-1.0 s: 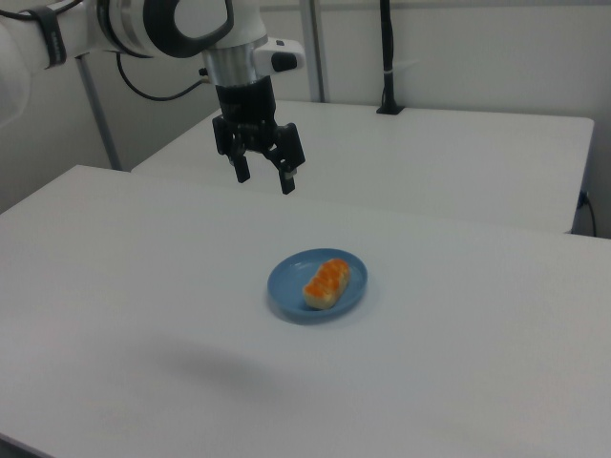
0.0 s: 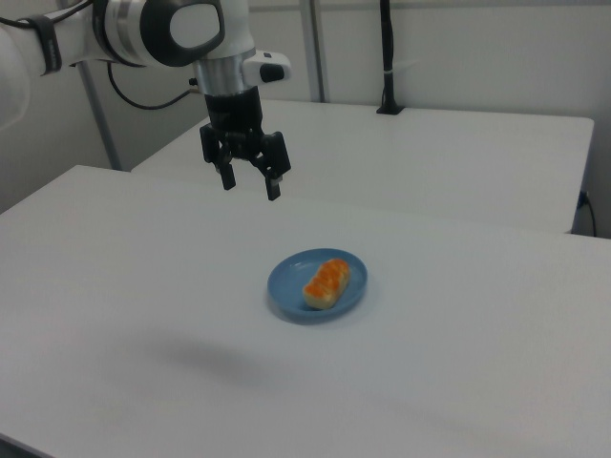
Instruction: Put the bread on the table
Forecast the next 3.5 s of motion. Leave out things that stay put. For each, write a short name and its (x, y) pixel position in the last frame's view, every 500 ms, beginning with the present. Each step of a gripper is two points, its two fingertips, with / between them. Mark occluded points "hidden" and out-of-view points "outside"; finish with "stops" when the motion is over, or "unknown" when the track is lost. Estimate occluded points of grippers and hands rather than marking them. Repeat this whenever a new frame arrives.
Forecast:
orange-topped bread: (327, 283) (327, 283) (327, 283) (327, 283) (321, 283) (267, 284) (213, 285) (166, 285)
gripper: (274, 198)/(233, 189) (278, 202)/(238, 193) (327, 228)/(288, 220) (340, 267)/(304, 261) (342, 292)/(309, 286) (336, 286)/(318, 283) (248, 254)/(229, 252) (172, 297)/(152, 293)

